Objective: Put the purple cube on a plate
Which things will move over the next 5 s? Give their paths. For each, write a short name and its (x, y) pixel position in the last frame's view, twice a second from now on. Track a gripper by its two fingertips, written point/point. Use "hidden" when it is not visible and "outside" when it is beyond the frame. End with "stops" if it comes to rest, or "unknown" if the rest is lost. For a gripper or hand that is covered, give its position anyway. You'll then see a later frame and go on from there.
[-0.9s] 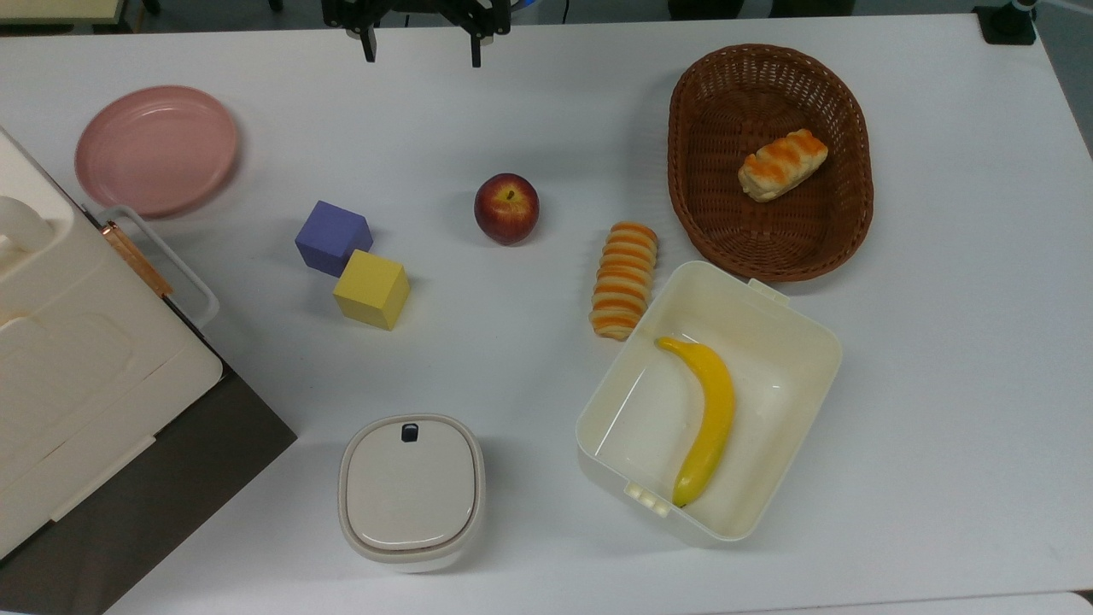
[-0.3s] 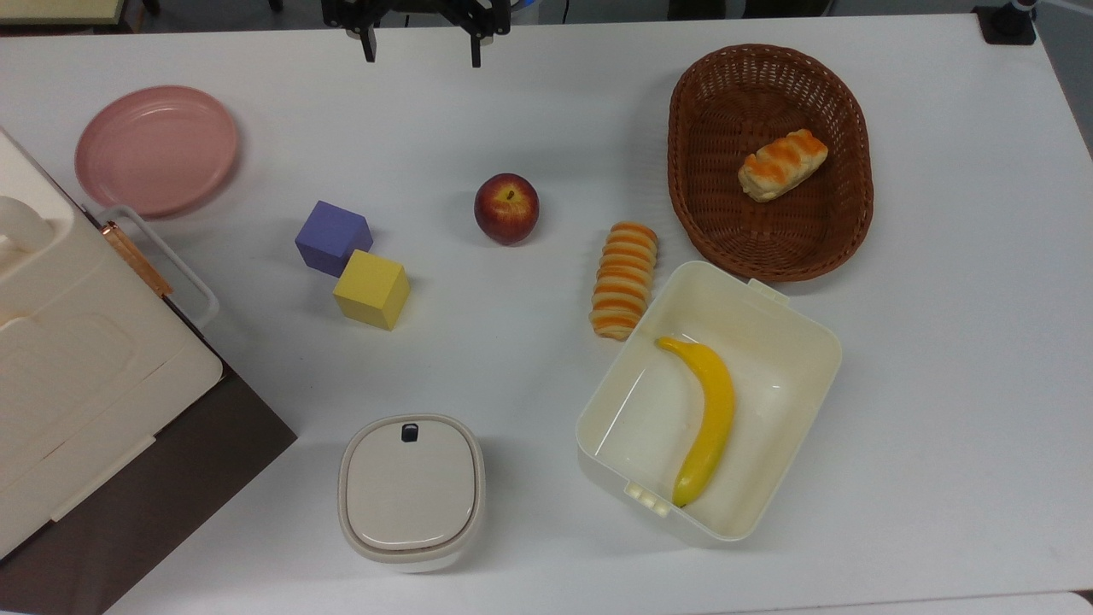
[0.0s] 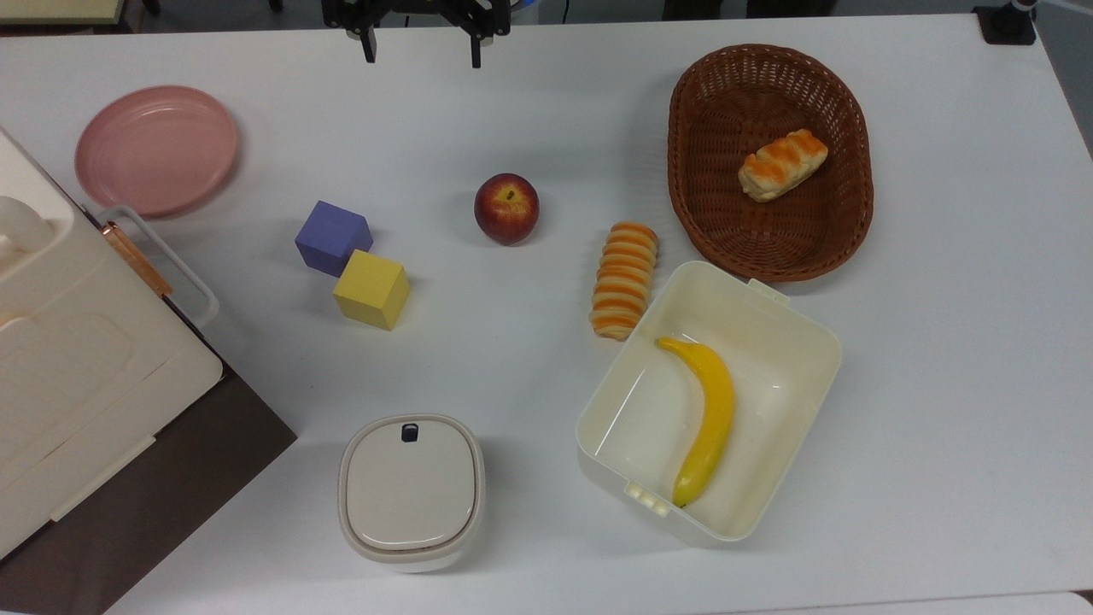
purple cube: (333, 237) (333, 237) (333, 237) (333, 237) (333, 237) (333, 237) (323, 237) (282, 226) (188, 153) (154, 132) (152, 130)
gripper: (376, 53)/(473, 58) (334, 51)/(429, 61) (252, 37)/(342, 57) (255, 104)/(336, 123) (281, 173)/(354, 190) (295, 204)/(364, 220) (308, 221)/(359, 232) (261, 204)/(306, 213) (163, 134)/(209, 138) (121, 105)/(178, 109) (122, 110)/(197, 114)

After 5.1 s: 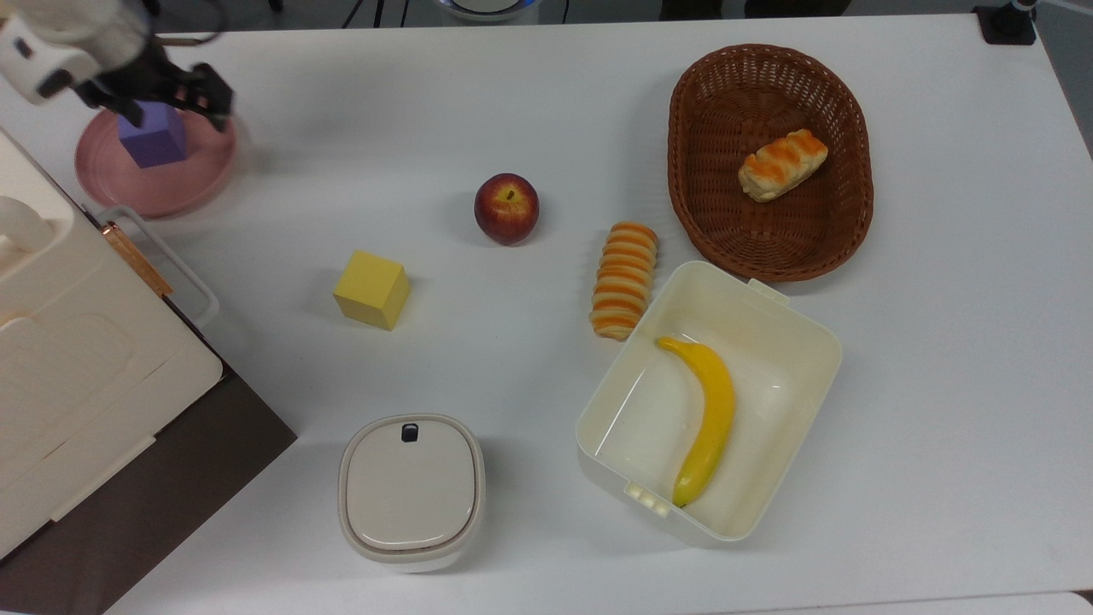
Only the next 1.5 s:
gripper: (144, 120)/(221, 125) (294, 146)/(378, 152) (398, 79)/(492, 86) (418, 43)/(513, 48)

